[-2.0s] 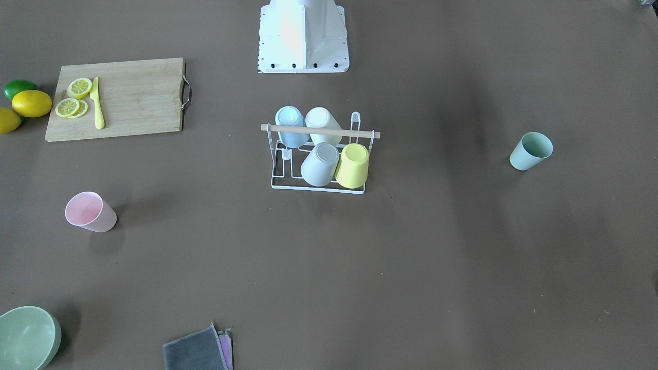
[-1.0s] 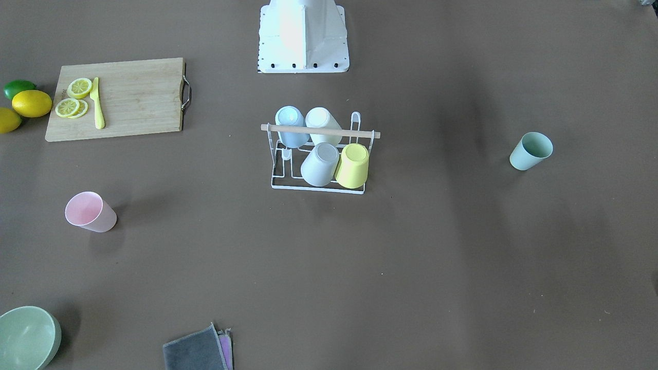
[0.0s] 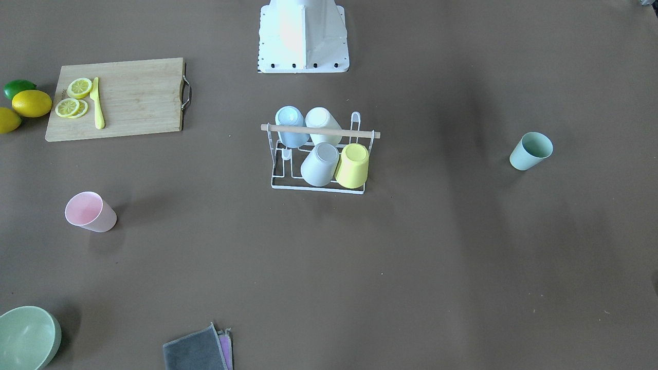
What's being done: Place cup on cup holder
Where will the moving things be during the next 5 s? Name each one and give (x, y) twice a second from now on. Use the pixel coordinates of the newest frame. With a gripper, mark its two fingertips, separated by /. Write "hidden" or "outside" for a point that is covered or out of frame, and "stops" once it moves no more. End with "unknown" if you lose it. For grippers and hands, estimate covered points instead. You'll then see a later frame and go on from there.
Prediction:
robot's left gripper: outside outside outside outside outside outside/(633, 183) (626, 187)/(582, 181) (606, 196)/(564, 189) (579, 189)/(541, 182) (566, 181)/(529, 175) (555, 175)/(520, 170)
robot's right gripper: outside outside outside outside outside (10, 169)/outside (66, 172)/(47, 214) (102, 178)/(93, 218) (114, 184)/(108, 222) stops

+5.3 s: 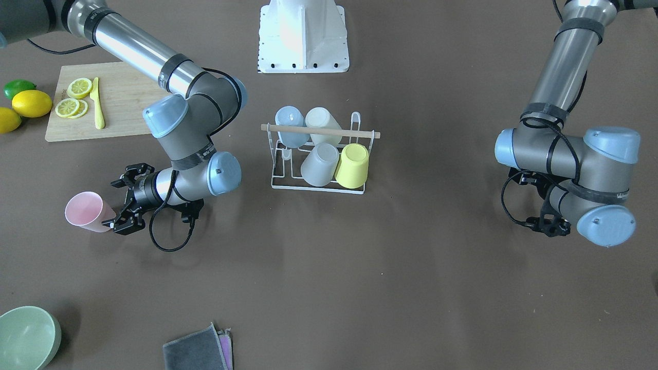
mint green cup: hidden hidden hidden hidden hidden (539, 138) (559, 130) (591, 118) (601, 119) (574, 140) (548, 160)
robot's left gripper: (549, 171)/(515, 166) (543, 165)/(510, 160) (540, 160)/(508, 154) (539, 157)/(508, 150) (538, 155)/(511, 148) (540, 146)/(516, 139) (562, 132)/(537, 123) (606, 126)/(575, 119) (627, 114)/(592, 109) (601, 150)/(566, 143) (559, 179)/(524, 166)
robot's right gripper: (114, 186)/(107, 222) (112, 187)/(105, 222) (110, 189)/(103, 224) (110, 192)/(103, 227) (106, 194)/(99, 229) (101, 196)/(93, 231) (97, 197)/(90, 232) (96, 198)/(88, 233) (96, 197)/(88, 232) (97, 196)/(90, 231) (92, 202)/(86, 228)

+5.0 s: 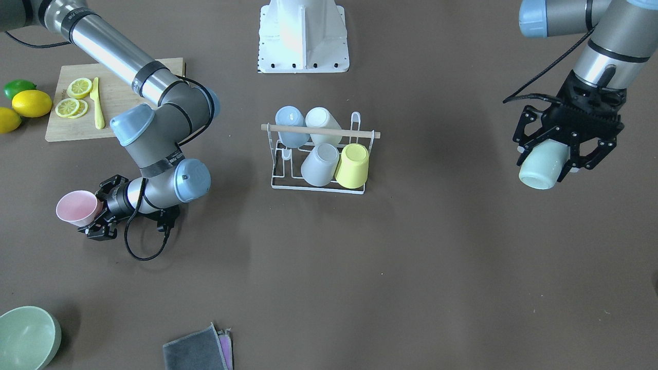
pink cup: (81, 209) (66, 220) (51, 231) (35, 242) (72, 235) (114, 228) (150, 224) (184, 222) (203, 215) (212, 207) (211, 201)
mint green cup: (546, 162) (523, 146) (500, 130) (477, 114) (448, 100) (418, 86) (411, 74) (414, 65) (402, 52) (387, 43) (383, 45)
robot's left gripper: (557, 180)/(521, 166) (523, 163)/(487, 144) (498, 157)/(462, 136) (485, 136)/(451, 118) (466, 119)/(432, 102) (433, 104)/(401, 89) (414, 90)/(384, 76) (430, 81)/(400, 67) (407, 59)/(376, 43) (400, 56)/(369, 40) (400, 59)/(370, 45)
robot's right gripper: (90, 203)/(84, 229) (59, 207)/(46, 234) (26, 204)/outside (49, 227)/(13, 246) (81, 242)/(42, 260) (131, 226)/(92, 241) (179, 227)/(145, 241) (208, 222)/(177, 240) (228, 214)/(199, 236) (238, 200)/(211, 225) (239, 194)/(212, 221)

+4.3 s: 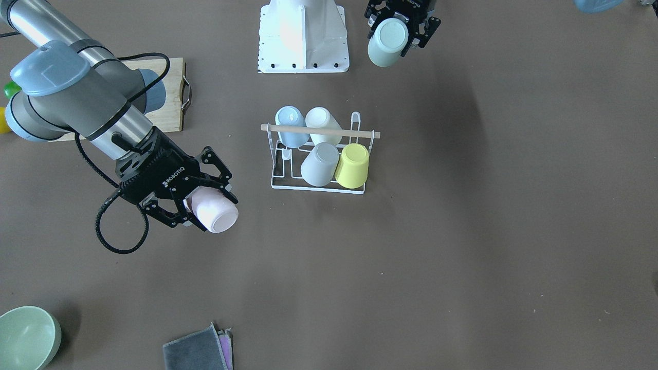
pink cup: (213, 209) (211, 203) (210, 196) (213, 183) (227, 166) (250, 159) (273, 152) (290, 147) stops
mint green cup: (389, 42) (384, 45) (380, 47) (375, 49) (371, 55) (369, 72) (367, 89) (365, 102) (363, 105) stops
robot's left gripper: (400, 55)/(370, 39) (400, 59)/(370, 44) (391, 59)/(362, 45) (386, 62)/(358, 47) (375, 63)/(349, 46) (376, 92)/(350, 76) (375, 104)/(348, 88) (374, 119)/(346, 104) (372, 126)/(344, 111) (367, 124)/(340, 108) (367, 123)/(340, 108)
robot's right gripper: (236, 204)/(208, 228) (242, 196)/(216, 222) (232, 192)/(205, 221) (235, 177)/(211, 210) (251, 153)/(231, 186) (283, 132)/(268, 163) (296, 125)/(284, 156) (309, 137)/(299, 167) (309, 132)/(300, 161) (308, 136)/(298, 166) (310, 138)/(300, 167)

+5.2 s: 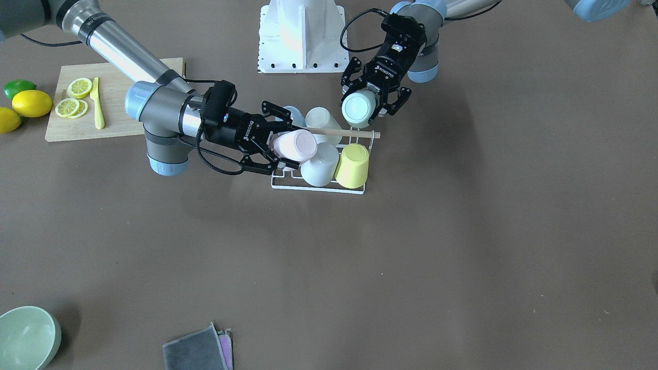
pink cup: (294, 145) (293, 142) (292, 141) (289, 141) (288, 147) (286, 154) (285, 161) stops
mint green cup: (359, 108) (359, 110) (361, 113) (364, 115) (362, 120) (361, 125) (359, 130) stops
robot's left gripper: (366, 124)/(340, 108) (366, 126)/(339, 111) (368, 129)/(342, 114) (371, 131)/(344, 116) (378, 132)/(342, 112) (383, 128)/(346, 106) (430, 134)/(381, 112) (529, 187)/(463, 177) (587, 239)/(522, 240) (636, 214)/(581, 215) outside/(620, 182)
robot's right gripper: (310, 137)/(301, 165) (311, 133)/(302, 161) (308, 133)/(299, 160) (305, 133)/(296, 160) (301, 127)/(289, 165) (297, 130)/(285, 168) (289, 154)/(274, 196) (256, 197)/(232, 237) (182, 248)/(142, 275) (54, 265)/(5, 268) outside

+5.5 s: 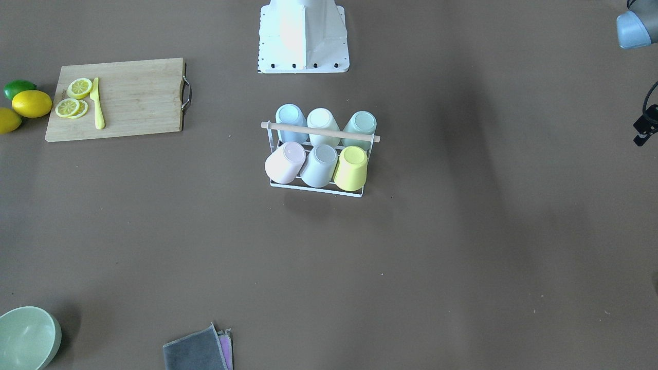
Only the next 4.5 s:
robot's left gripper: outside/(639, 143) outside/(655, 131) outside outside outside outside stops

